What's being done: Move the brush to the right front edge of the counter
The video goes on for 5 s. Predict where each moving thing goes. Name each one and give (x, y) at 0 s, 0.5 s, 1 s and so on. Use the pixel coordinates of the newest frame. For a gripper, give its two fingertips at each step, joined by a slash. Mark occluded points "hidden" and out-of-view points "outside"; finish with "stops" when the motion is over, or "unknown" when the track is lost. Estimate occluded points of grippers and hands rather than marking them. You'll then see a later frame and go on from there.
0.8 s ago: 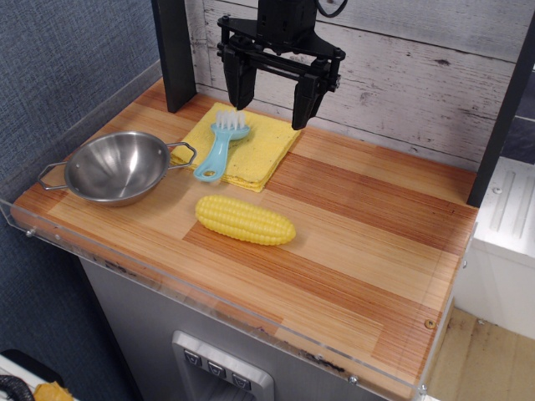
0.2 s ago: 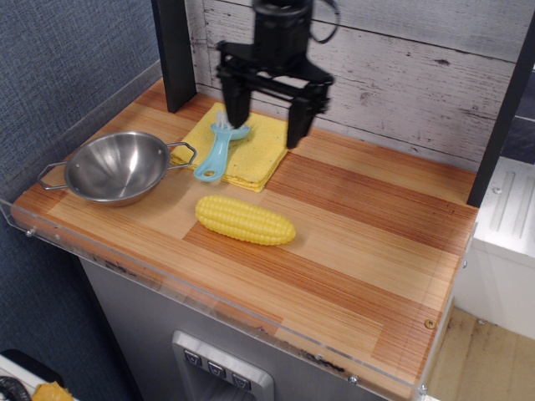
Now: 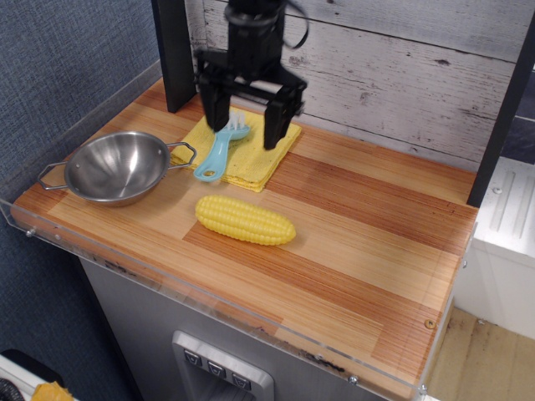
light blue brush: (222, 145) (222, 145) (222, 145) (222, 145) (223, 144) (247, 138) (349, 217) (435, 285) (455, 308) (417, 303) (358, 296)
black robot gripper: (217, 130)/(269, 149) (201, 141)/(252, 156) (186, 139)/(236, 152) (194, 148)/(236, 160) (208, 154)/(235, 164) (232, 146)/(260, 158) (330, 227)/(363, 243) (413, 296)/(450, 316) (433, 318)/(469, 342) (397, 314)/(431, 336) (335, 310)/(369, 327)

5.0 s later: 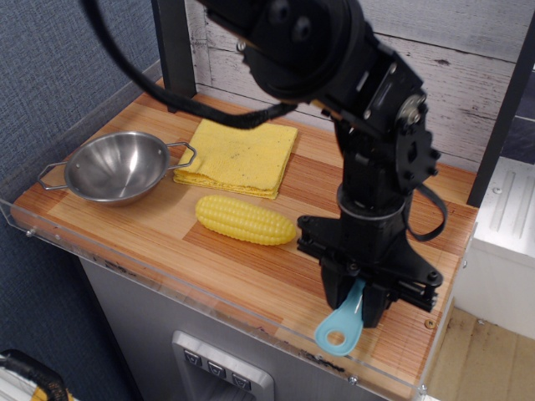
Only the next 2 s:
light blue brush: (358, 296) (367, 299) stops
black robot gripper: (335, 310)/(369, 327) (338, 314)/(379, 332) (323, 223)/(399, 261) (292, 191)/(369, 223) (274, 171)/(351, 200)

